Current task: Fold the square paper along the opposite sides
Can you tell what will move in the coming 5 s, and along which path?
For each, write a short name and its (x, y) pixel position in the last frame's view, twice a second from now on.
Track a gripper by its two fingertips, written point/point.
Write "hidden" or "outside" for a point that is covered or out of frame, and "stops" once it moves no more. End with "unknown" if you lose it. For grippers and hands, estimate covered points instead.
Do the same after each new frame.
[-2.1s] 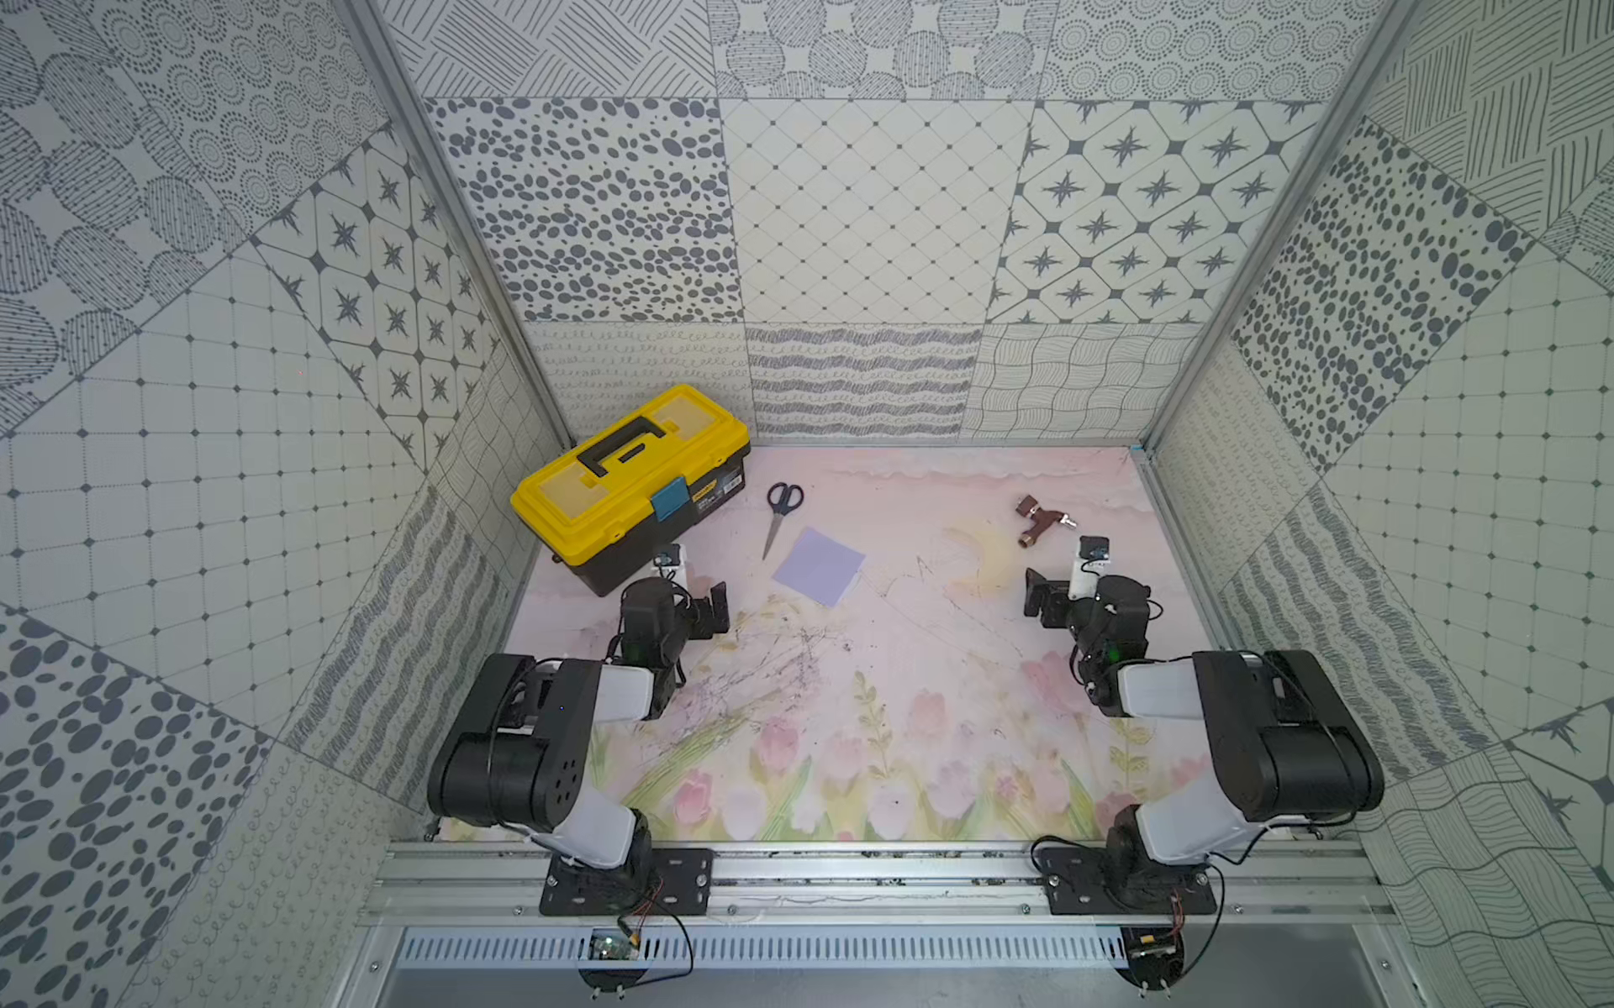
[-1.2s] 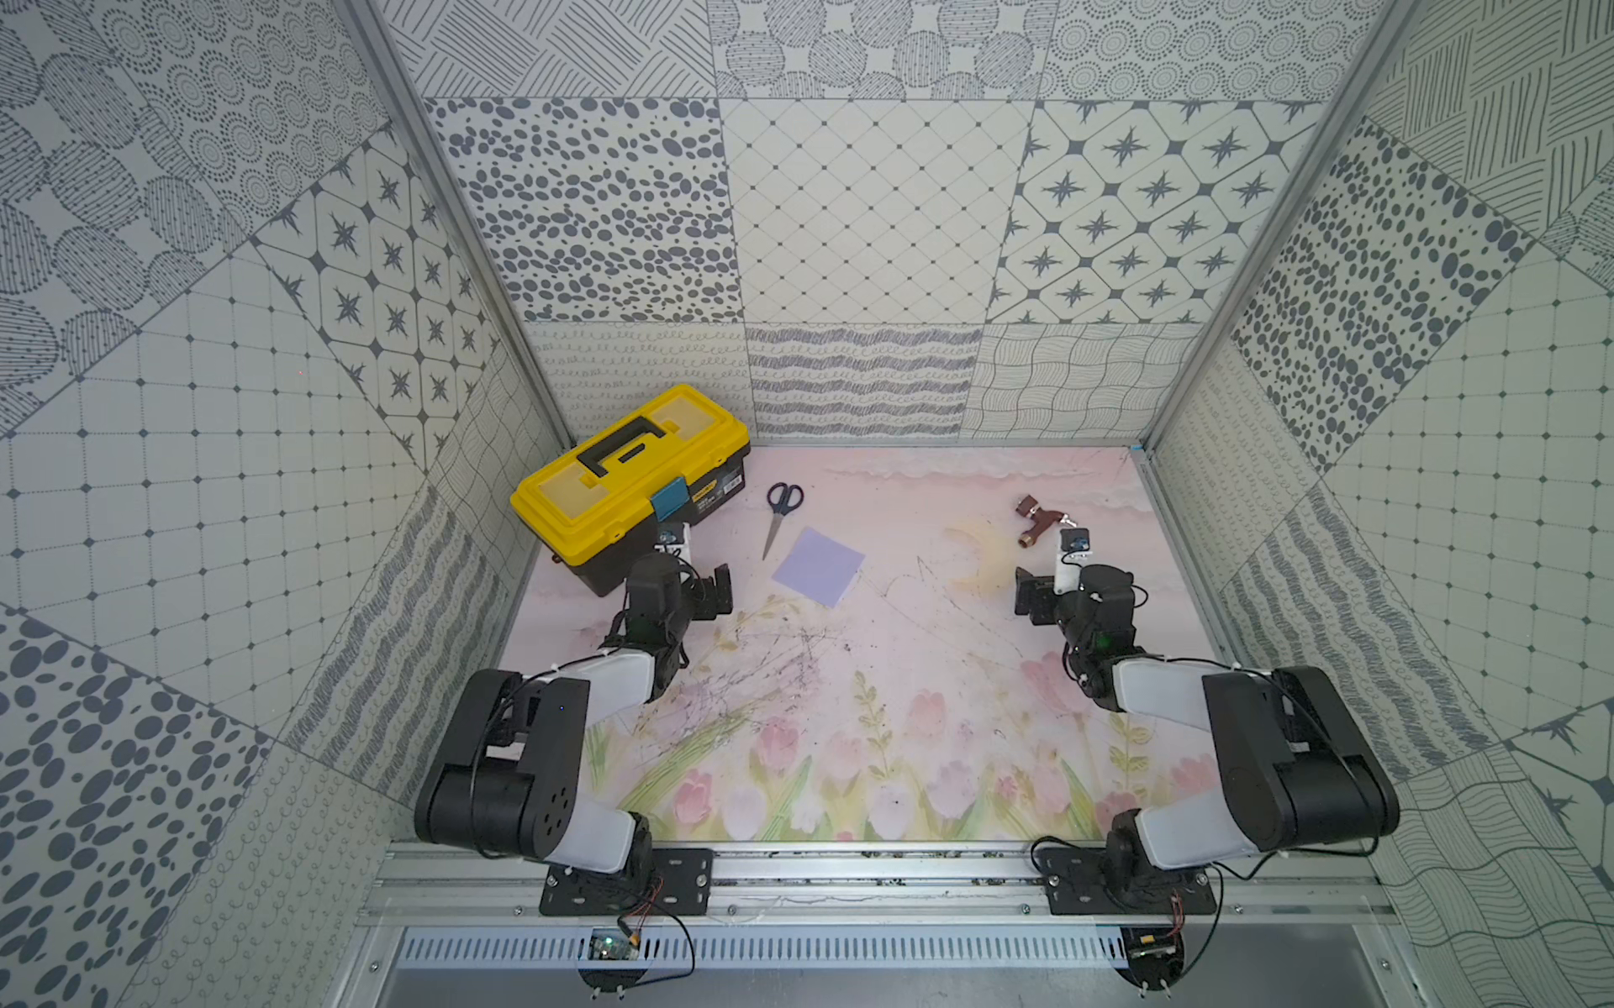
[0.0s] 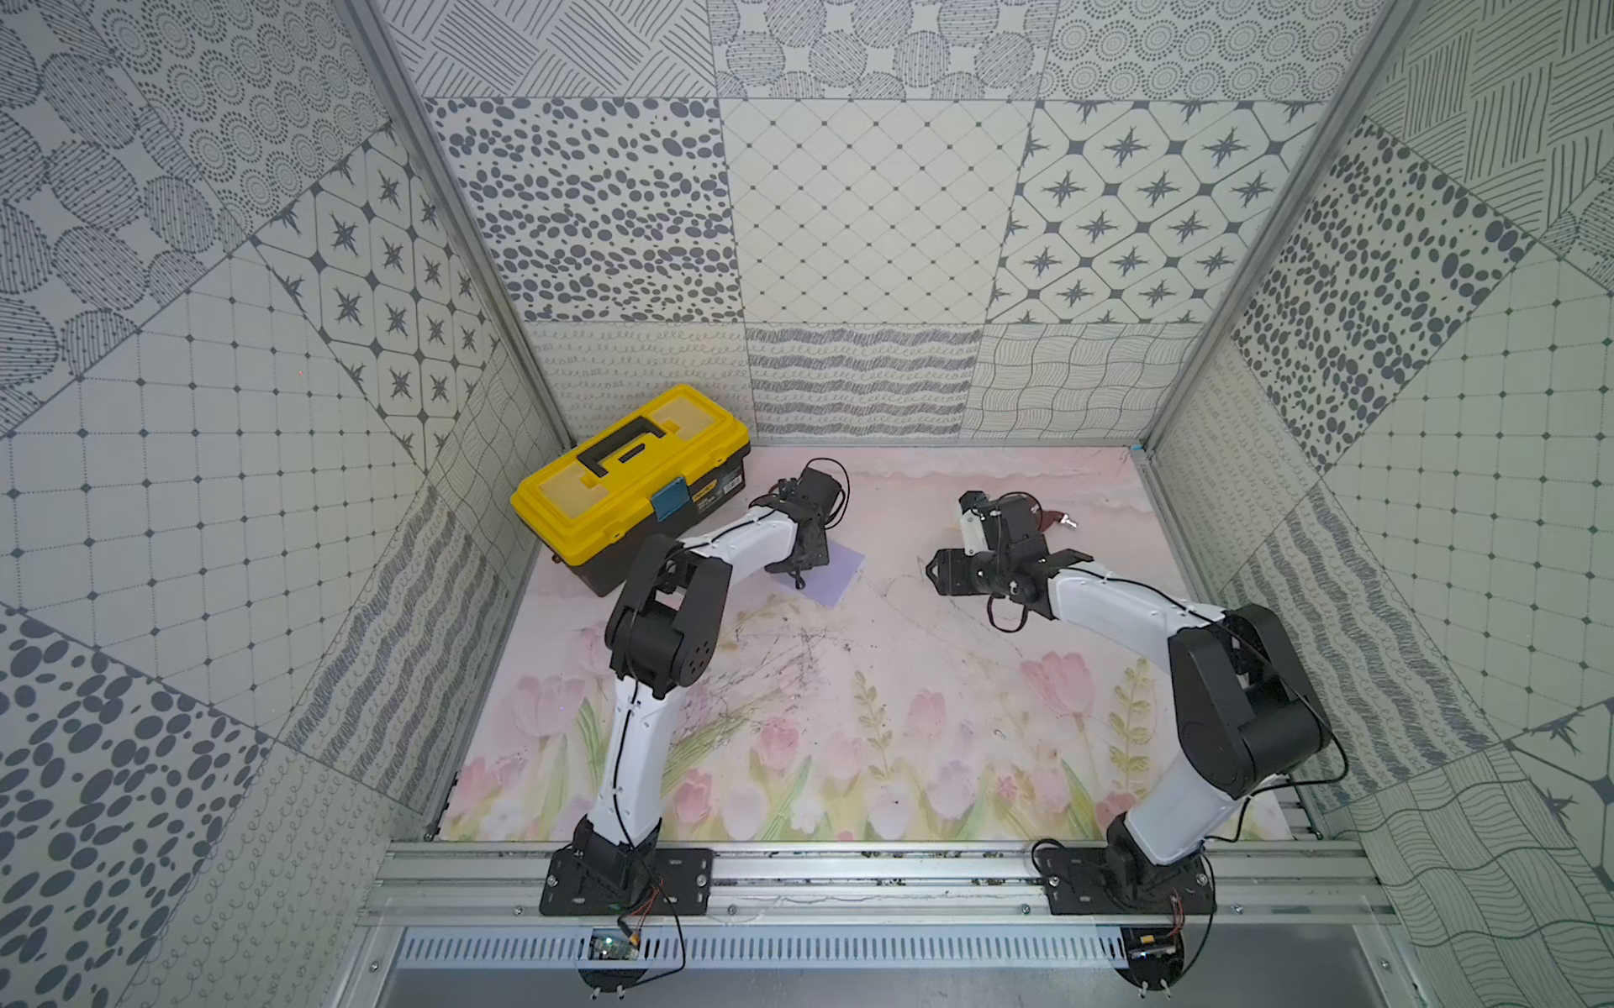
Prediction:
purple square paper: (817, 567) (817, 567) (817, 567) (817, 567) (817, 567) (817, 567) (817, 567) (817, 567) hidden (854, 540) (893, 508)
robot's left gripper: (795, 559)/(798, 559) (796, 568)/(798, 568) (797, 566)/(799, 565) (799, 564)/(801, 564) (801, 565)/(803, 565) (806, 564)/(807, 564) (821, 574)/(823, 574) (831, 577)/(832, 577) (829, 576)/(841, 576) (783, 520)/(823, 522) (807, 512)/(845, 524)
robot's right gripper: (928, 570)/(958, 569) (890, 576)/(918, 577) (843, 580)/(870, 585) (831, 560)/(859, 567) (822, 554)/(851, 562) (820, 544)/(847, 554) (821, 546)/(839, 554) (823, 558)/(832, 562) (822, 561)/(830, 563) (863, 565)/(871, 567) (917, 511)/(924, 506)

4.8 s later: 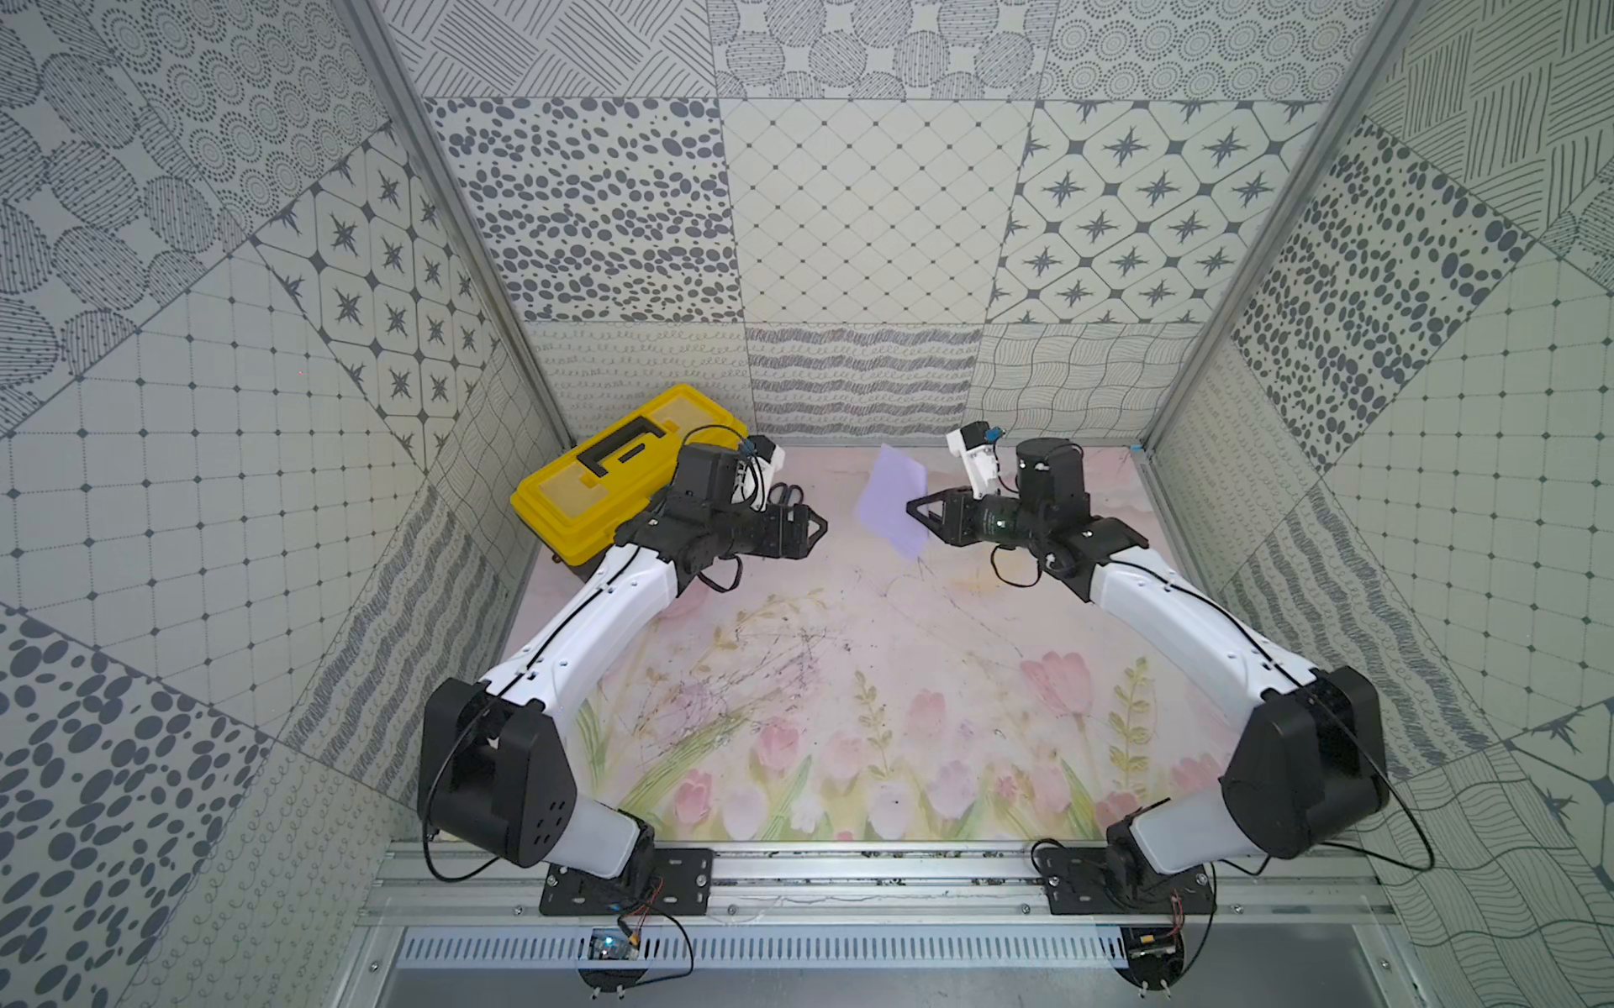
purple square paper: (893, 501) (894, 519) (890, 533) (876, 541) (870, 542) (870, 542) (870, 544) (876, 548) (885, 559) stops
robot's left gripper: (780, 522)/(827, 527) (834, 500)/(856, 523) (843, 503)/(856, 530) (851, 511)/(860, 533) (852, 514)/(859, 529) (853, 514)/(858, 525) (855, 518)/(855, 519) (849, 523)/(849, 524) (857, 544)/(857, 545) (863, 545)/(863, 546) (862, 526)/(863, 527)
robot's right gripper: (907, 508)/(914, 507) (915, 530)/(921, 525) (903, 546)/(907, 540) (893, 545)/(897, 539) (890, 546)/(894, 540) (890, 545)/(893, 539) (888, 547)/(892, 541) (924, 544)/(946, 510) (937, 551)/(951, 513) (939, 523)/(963, 499) (931, 554)/(946, 519)

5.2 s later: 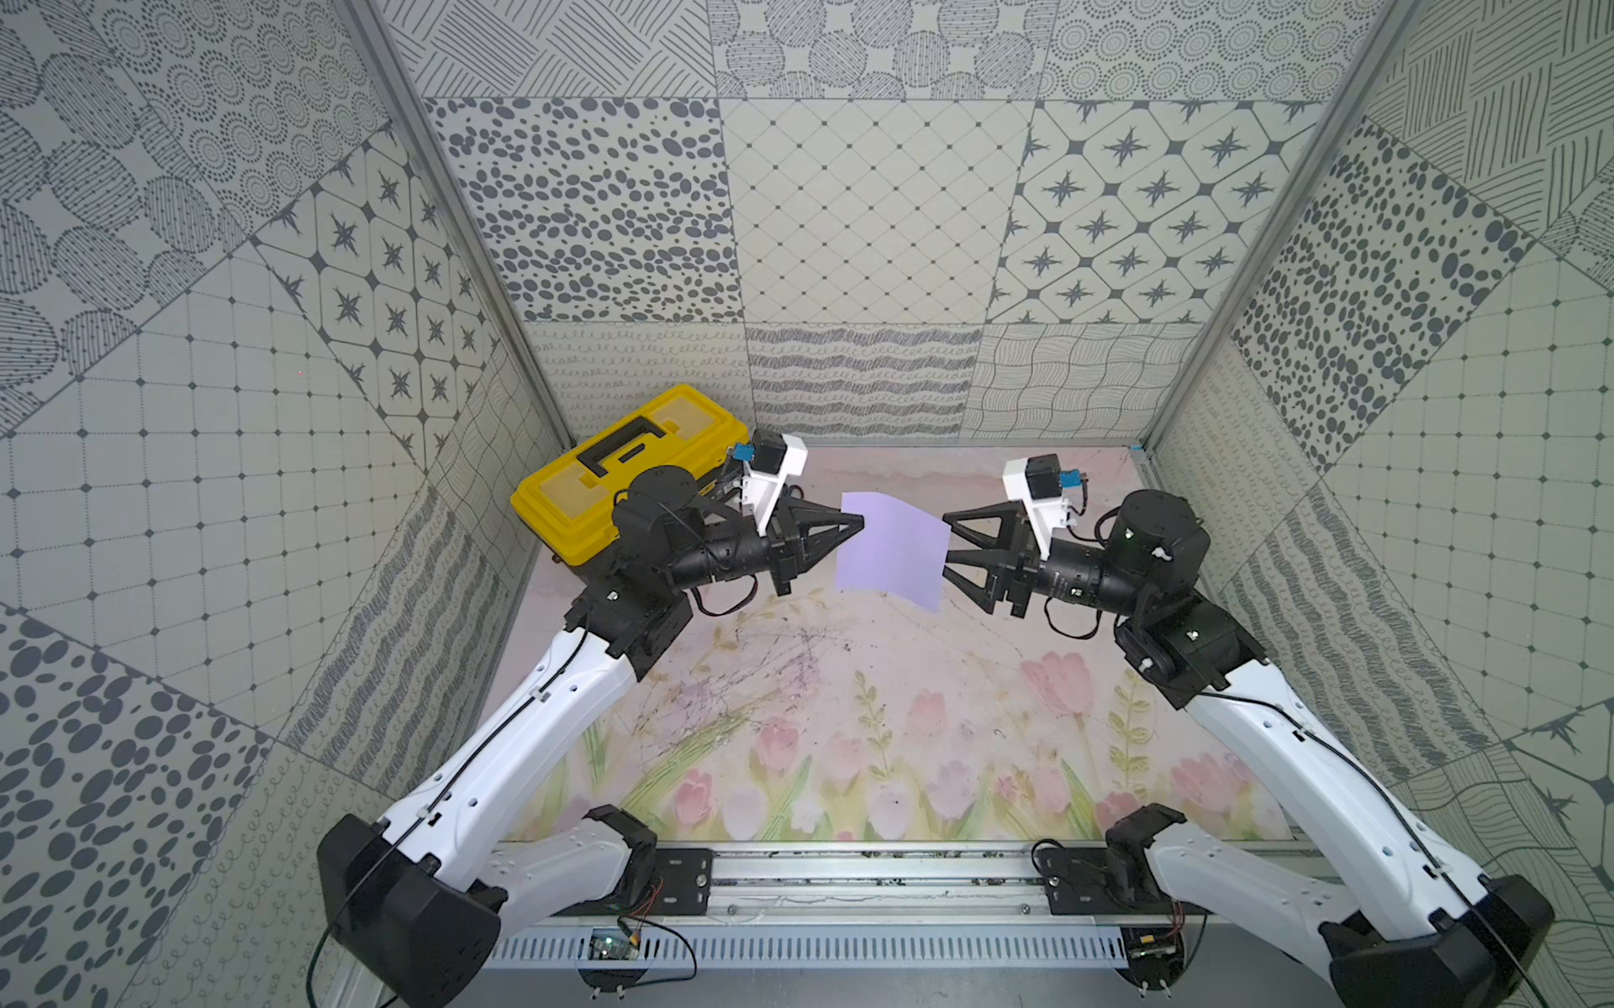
robot's right gripper: (929, 557)/(943, 521) (918, 567)/(931, 530) (898, 573)/(909, 535) (877, 575)/(887, 537) (868, 568)/(877, 534) (869, 571)/(875, 542) stops

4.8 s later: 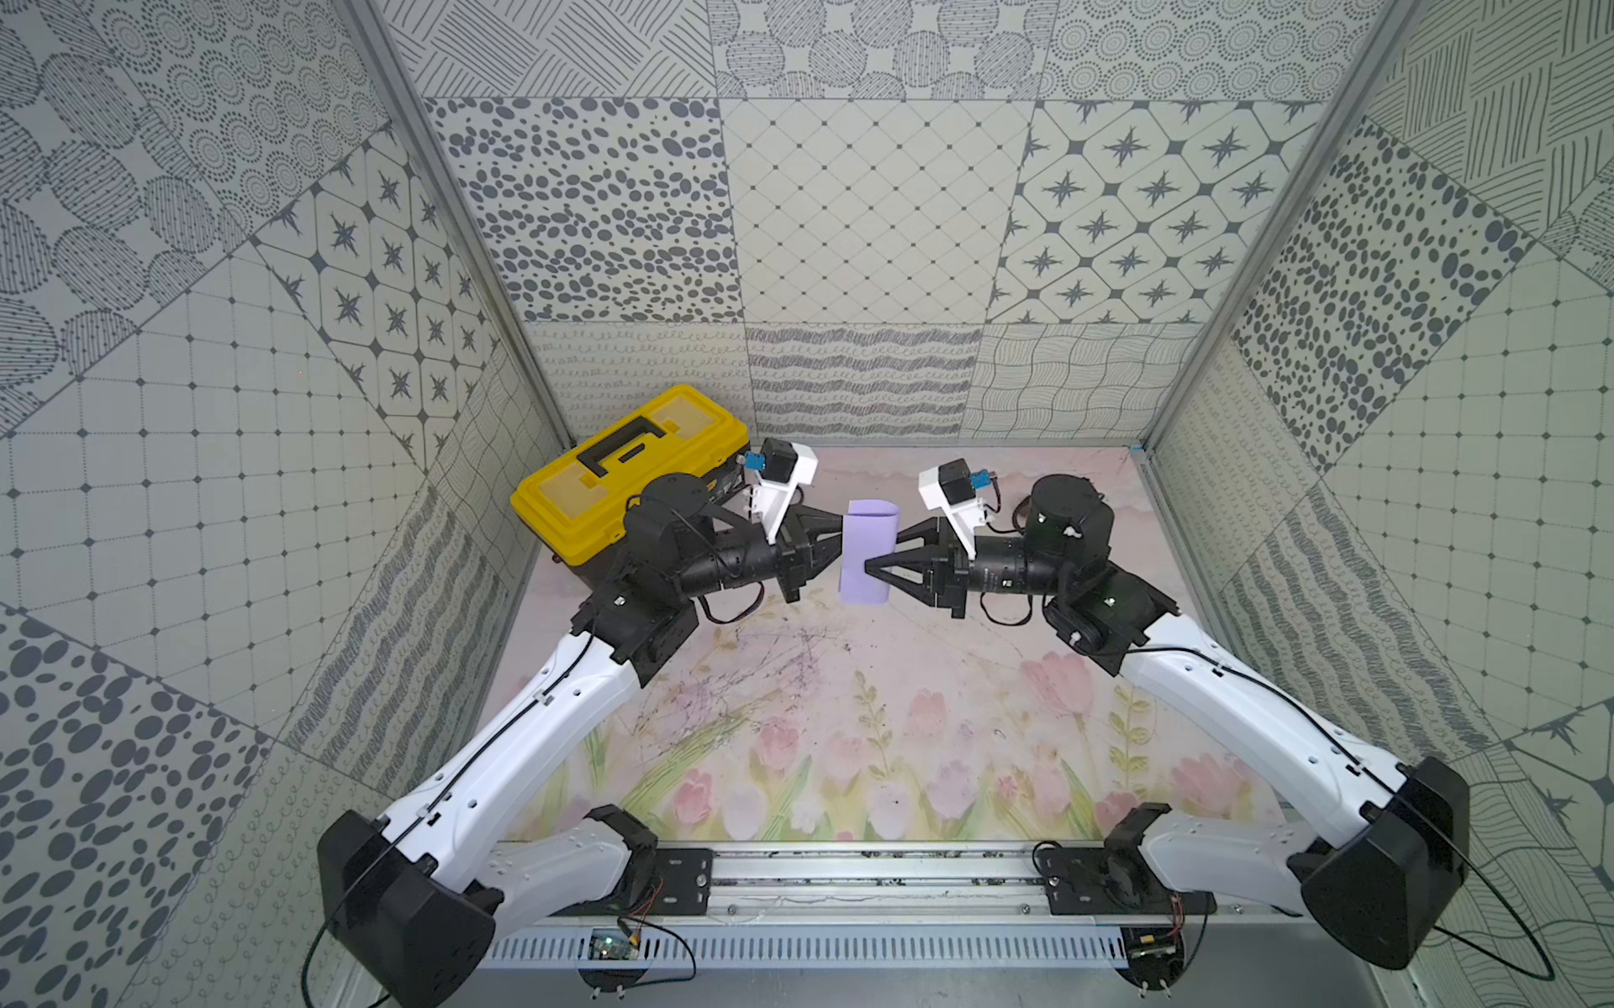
robot's left gripper: (867, 526)/(868, 528) (867, 526)/(868, 528) (862, 523)/(866, 529) (845, 501)/(874, 537) (784, 484)/(837, 532) (843, 516)/(872, 576) (857, 546)/(870, 591) (861, 552)/(870, 586) (857, 549)/(867, 582) stops

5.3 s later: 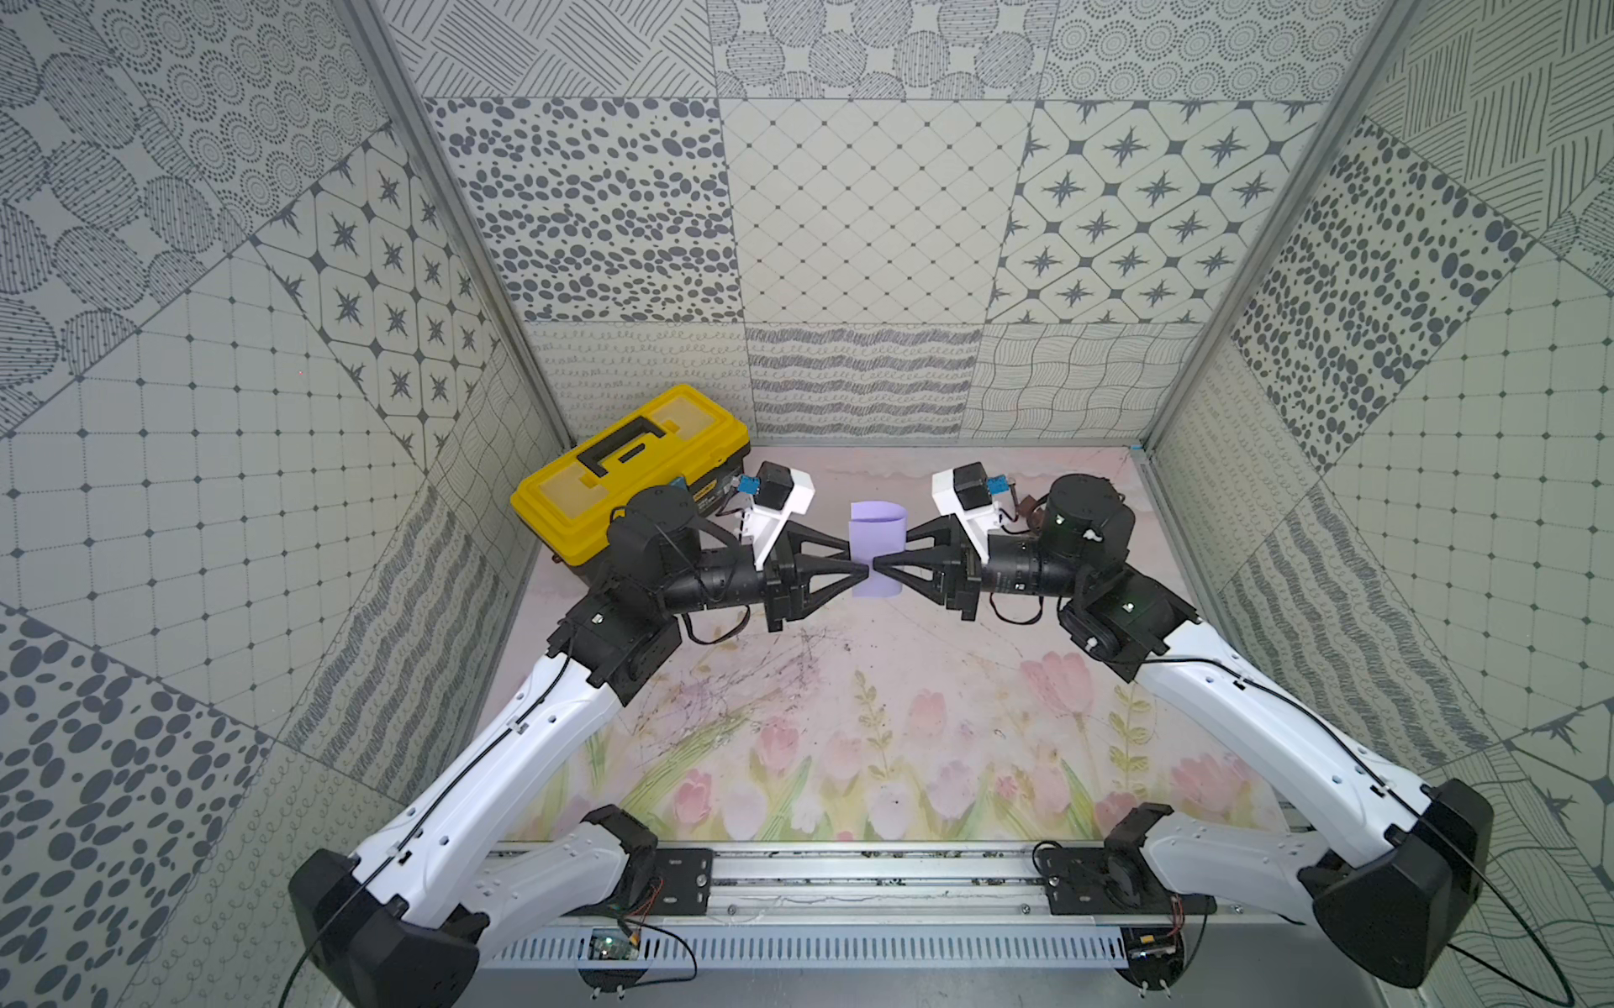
robot's right gripper: (874, 563)/(875, 549) (874, 564)/(876, 548) (874, 564)/(876, 548) (874, 563)/(876, 547) (874, 563)/(876, 547) (888, 582)/(896, 525) (906, 580)/(906, 529) (897, 570)/(897, 540) (897, 566)/(897, 544) (897, 565)/(897, 549) (897, 560)/(897, 558)

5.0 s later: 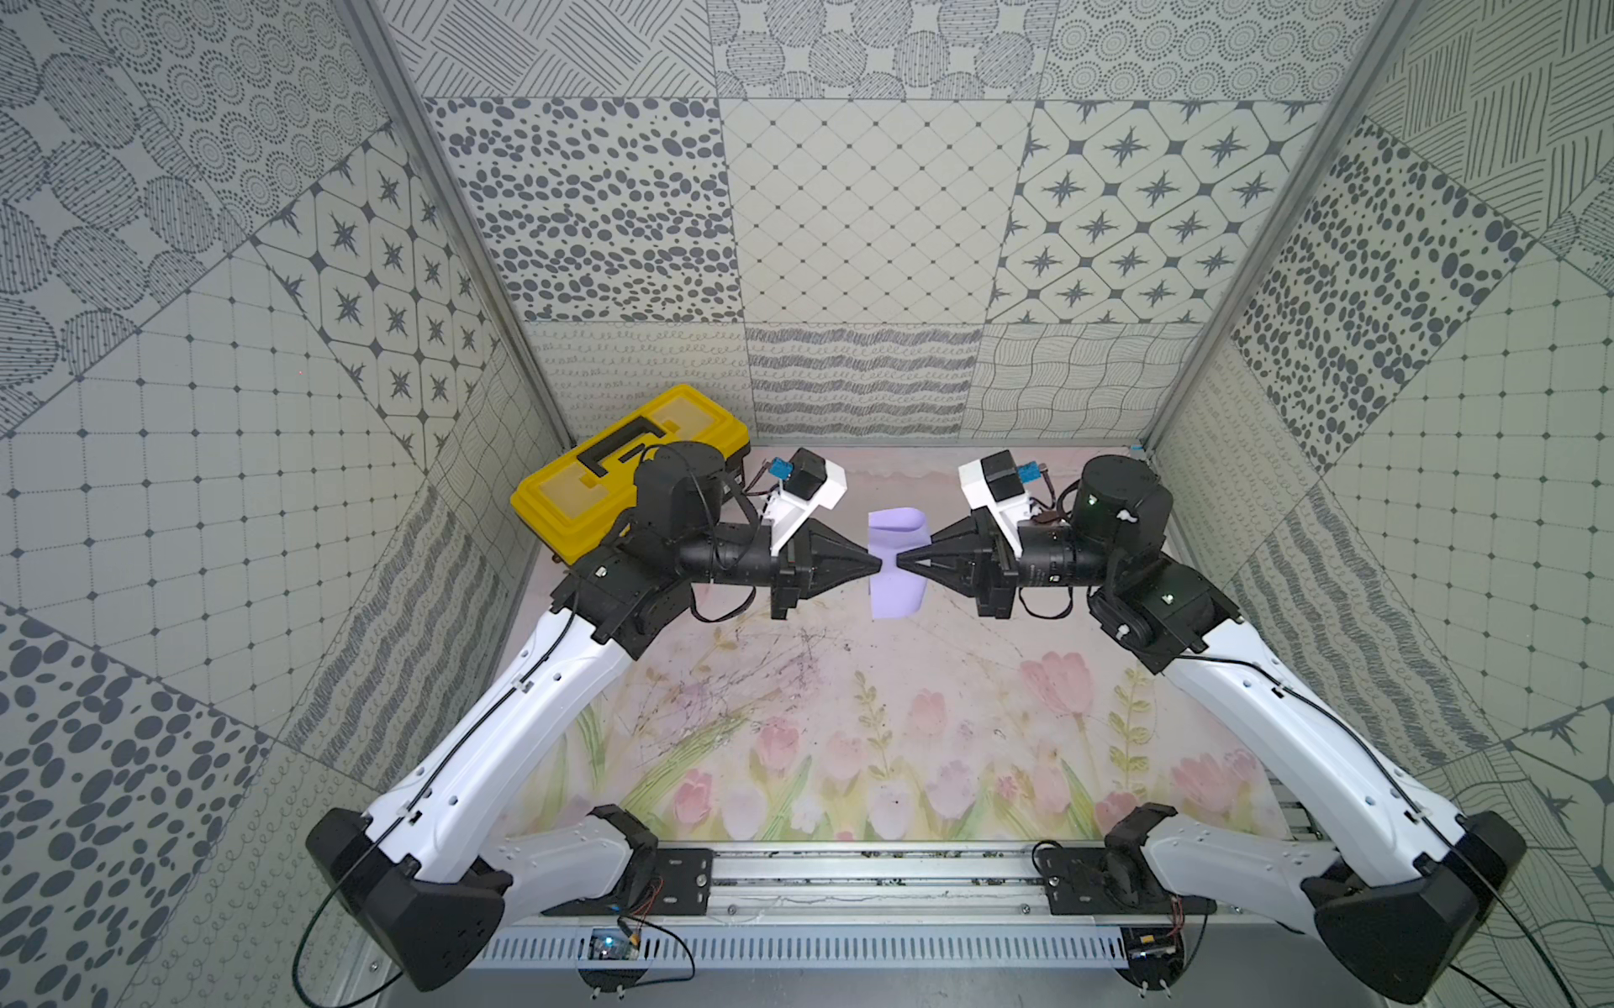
robot's right gripper: (897, 560)/(897, 558) (898, 560)/(898, 557) (903, 558)/(903, 556) (904, 555)/(904, 552) (907, 547)/(907, 544) (911, 538)/(912, 537) (913, 535)/(914, 532) (914, 534)/(915, 530) (917, 527)/(917, 524) (918, 525)/(918, 523) (920, 554)/(925, 498)

